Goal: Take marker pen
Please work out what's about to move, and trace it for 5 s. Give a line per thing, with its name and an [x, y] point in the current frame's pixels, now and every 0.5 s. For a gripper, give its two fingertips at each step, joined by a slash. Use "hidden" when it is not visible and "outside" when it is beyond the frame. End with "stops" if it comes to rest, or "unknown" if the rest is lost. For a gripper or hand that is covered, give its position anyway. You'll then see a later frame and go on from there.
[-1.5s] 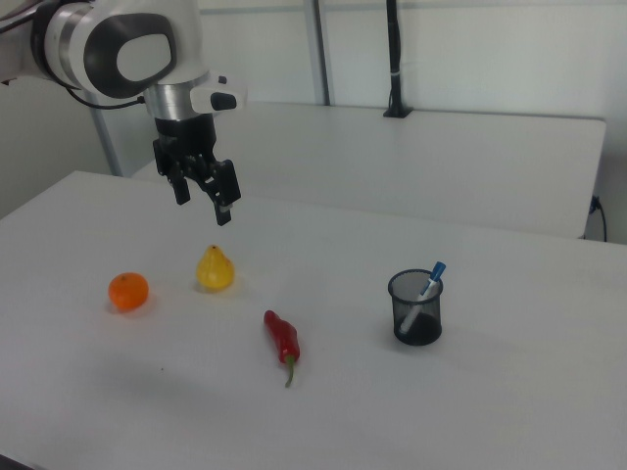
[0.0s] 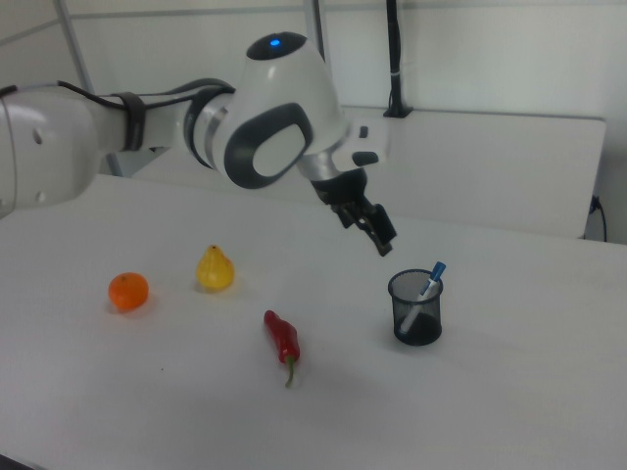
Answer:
blue and white marker pen: [422, 298] [422, 298] [422, 298] [422, 298] [422, 298] [424, 287] [432, 244] [387, 226] [317, 232] [258, 270] [207, 306]
gripper: [385, 250]/[351, 226] [441, 261]/[408, 235] [448, 263]/[423, 242] [450, 268]/[432, 254] [445, 268]/[437, 262] [444, 266]/[438, 262] [452, 222]/[446, 218] [435, 178]/[429, 174] [333, 200]/[327, 196] [257, 241]/[251, 238] [232, 278]/[225, 276]

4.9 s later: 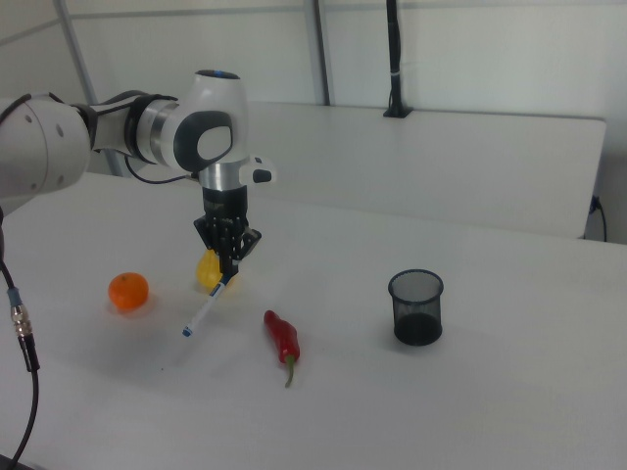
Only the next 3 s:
blue and white marker pen: [208, 304] [203, 321] [199, 336] [198, 339] stops
gripper: [234, 275]/[227, 273] [226, 298]/[220, 296] [222, 311]/[215, 310] [230, 313]/[207, 308] [242, 270]/[208, 261] [246, 234]/[211, 222] [234, 222]/[198, 210]

